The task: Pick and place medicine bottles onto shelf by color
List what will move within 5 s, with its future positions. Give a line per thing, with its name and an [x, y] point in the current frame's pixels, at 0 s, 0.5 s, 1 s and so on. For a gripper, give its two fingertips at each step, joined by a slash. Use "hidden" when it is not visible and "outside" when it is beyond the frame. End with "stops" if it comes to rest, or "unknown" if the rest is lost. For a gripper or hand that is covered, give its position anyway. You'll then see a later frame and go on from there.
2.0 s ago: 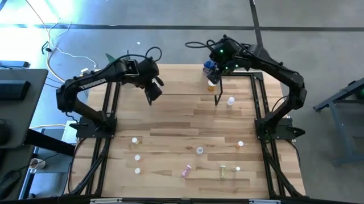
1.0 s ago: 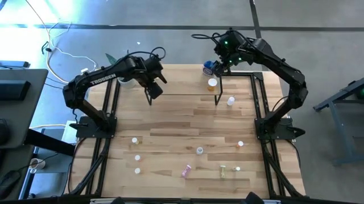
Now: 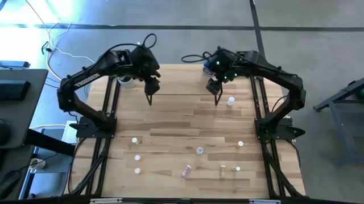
small orange bottle: [239, 144] [239, 144] [239, 144] hidden hidden hidden hidden hidden hidden hidden [206, 65]
robot's left gripper: [156, 75]/[159, 82] [155, 89]/[158, 96] [158, 104]/[160, 111] [158, 111]/[159, 118] [158, 111]/[159, 118] [158, 111]/[159, 118] [158, 111]/[159, 118] [158, 110]/[159, 118] [158, 101]/[160, 108] [157, 95]/[159, 101] [155, 90]/[158, 96]
robot's right gripper: [208, 84]/[214, 77] [214, 103]/[220, 96] [222, 119]/[230, 115] [228, 133]/[238, 130] [233, 139]/[242, 138] [234, 144]/[243, 143] [237, 144]/[242, 144] [234, 145]/[238, 145] [217, 137]/[221, 135] [206, 106]/[209, 104] [206, 70]/[210, 67]

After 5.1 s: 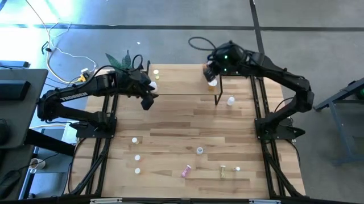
small orange bottle: [206, 65] [202, 59] hidden hidden hidden hidden hidden hidden hidden [205, 81] [205, 81]
robot's left gripper: [155, 89]/[158, 95] [153, 85]/[157, 91] [153, 84]/[157, 89] [152, 84]/[156, 89] [152, 84]/[156, 89] [152, 84]/[156, 89] [152, 84]/[156, 89] [152, 89]/[155, 94] [143, 109]/[146, 115] [135, 129]/[137, 136] [132, 136]/[134, 143]
robot's right gripper: [207, 65]/[210, 63] [202, 56]/[205, 54] [199, 74]/[202, 71] [204, 80]/[206, 77] [206, 81]/[208, 78] [204, 82]/[206, 79] [203, 82]/[206, 78] [202, 80]/[206, 75] [203, 74]/[208, 69] [204, 72]/[209, 68] [202, 79]/[206, 75]

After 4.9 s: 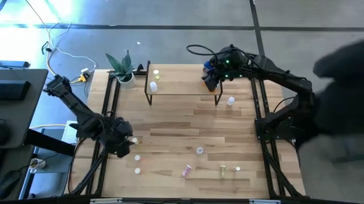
yellowish vial with white cap: [136, 141] [136, 141] [136, 141] [136, 141] [136, 141] [138, 141] [143, 118] [148, 96] [143, 72] hidden hidden
robot's left gripper: [133, 136]/[134, 143] [131, 137]/[133, 144] [132, 137]/[135, 144] [134, 135]/[137, 141] [134, 137]/[136, 141] [136, 139]/[138, 143] [144, 127]/[146, 131] [149, 93]/[152, 97] [140, 59]/[143, 62] [148, 49]/[151, 52] [153, 59]/[156, 62]
robot's right gripper: [202, 78]/[207, 73] [200, 83]/[205, 78] [200, 83]/[205, 78] [200, 83]/[205, 78] [200, 83]/[205, 78] [200, 83]/[205, 78] [200, 83]/[205, 78] [202, 79]/[206, 74] [206, 71]/[211, 66] [211, 63]/[217, 58] [212, 63]/[218, 58]

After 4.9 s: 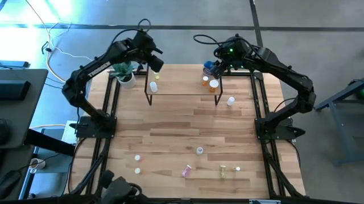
robot's left gripper: [153, 58]/[156, 60] [154, 64]/[157, 66] [154, 66]/[157, 68] [153, 66]/[156, 68] [152, 64]/[157, 68] [149, 60]/[154, 64] [153, 73]/[157, 78] [160, 96]/[162, 101] [161, 110]/[162, 116] [161, 118]/[160, 124] [159, 121]/[159, 127]
robot's right gripper: [212, 63]/[218, 58] [212, 63]/[218, 58] [213, 64]/[218, 59] [213, 65]/[219, 60] [213, 65]/[219, 60] [212, 68]/[217, 63] [208, 79]/[212, 74] [205, 103]/[209, 98] [201, 124]/[206, 119] [198, 140]/[203, 134] [198, 151]/[202, 143]

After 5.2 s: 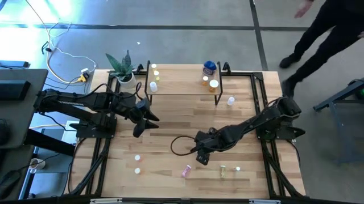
white bottle: hidden hidden hidden hidden hidden [189, 74] [189, 60] hidden hidden hidden hidden
robot's left gripper: [159, 121]/[159, 127] [159, 121]/[159, 127] [159, 121]/[159, 127] [160, 112]/[161, 117] [159, 99]/[161, 104] [157, 92]/[160, 97] [155, 87]/[159, 91] [155, 86]/[158, 90] [155, 86]/[159, 91] [155, 87]/[159, 91] [156, 91]/[159, 95]
robot's right gripper: [198, 152]/[202, 144] [197, 154]/[201, 146] [198, 152]/[200, 148] [191, 142]/[193, 138] [184, 110]/[186, 106] [187, 76]/[189, 72] [189, 61]/[191, 58] [194, 71]/[196, 67] [195, 75]/[197, 72] stops

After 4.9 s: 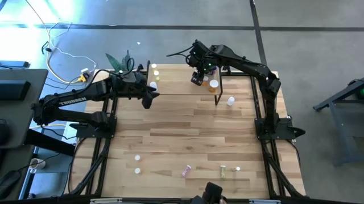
pink-orange vial with white cap: [139, 158] [139, 158] [139, 158] [139, 158] [139, 158] [139, 158] [139, 158] [140, 158] [148, 137] [155, 106] [153, 72]
robot's left gripper: [157, 90]/[159, 94] [154, 101]/[157, 105] [148, 124]/[149, 131] [142, 138]/[141, 146] [138, 151]/[137, 158] [138, 153]/[138, 161] [139, 154]/[139, 160] [140, 155]/[140, 159] [150, 138]/[150, 142] [157, 103]/[158, 108] [150, 61]/[153, 65]
robot's right gripper: [194, 77]/[198, 71] [192, 72]/[195, 65] [189, 63]/[194, 56] [188, 65]/[193, 59] [186, 70]/[191, 64] [186, 71]/[192, 65] [187, 71]/[192, 65] [187, 70]/[192, 65] [190, 67]/[195, 61] [193, 64]/[198, 58] [195, 61]/[200, 55]

